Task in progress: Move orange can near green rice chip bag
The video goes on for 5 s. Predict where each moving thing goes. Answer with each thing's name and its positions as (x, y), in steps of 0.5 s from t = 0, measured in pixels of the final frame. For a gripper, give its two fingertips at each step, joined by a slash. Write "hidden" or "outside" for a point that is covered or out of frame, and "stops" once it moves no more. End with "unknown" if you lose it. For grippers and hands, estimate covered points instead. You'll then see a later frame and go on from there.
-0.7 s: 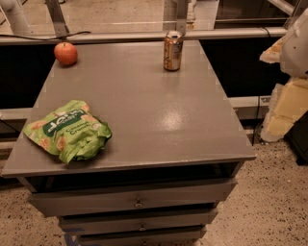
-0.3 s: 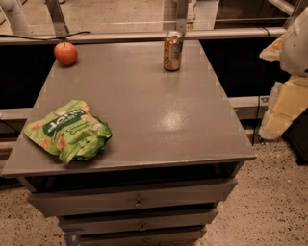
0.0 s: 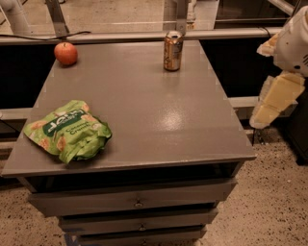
orange soda can: (173, 51) (173, 51) (173, 51) (173, 51) (173, 51) (173, 51) (173, 51) (173, 52) (179, 51) (182, 48) (182, 46)
robot gripper: (255, 124)/(258, 51) (231, 101)/(246, 42) (214, 81)/(239, 36) (193, 70)/(222, 35) (179, 64)/(206, 35) (167, 60)/(191, 36) (155, 57)/(176, 36) (161, 52)/(168, 43) (167, 51)/(174, 43) (170, 48)/(177, 40) (169, 45)/(177, 37)

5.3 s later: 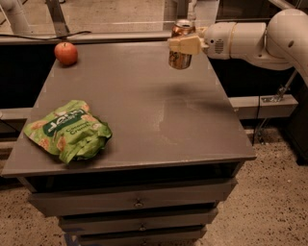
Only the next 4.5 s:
orange soda can: (181, 44) (162, 45) (138, 64) (123, 86) (121, 101) (125, 110) (128, 115) (132, 117) (134, 121) (134, 121)
robot gripper: (169, 44)/(177, 36) (148, 44)/(157, 36) (123, 64)/(133, 52) (108, 88)/(119, 72) (105, 104)/(116, 88) (109, 113)/(120, 96) (114, 119)/(124, 101) (119, 126)/(129, 99) (122, 142)/(136, 92) (123, 142)/(137, 91)

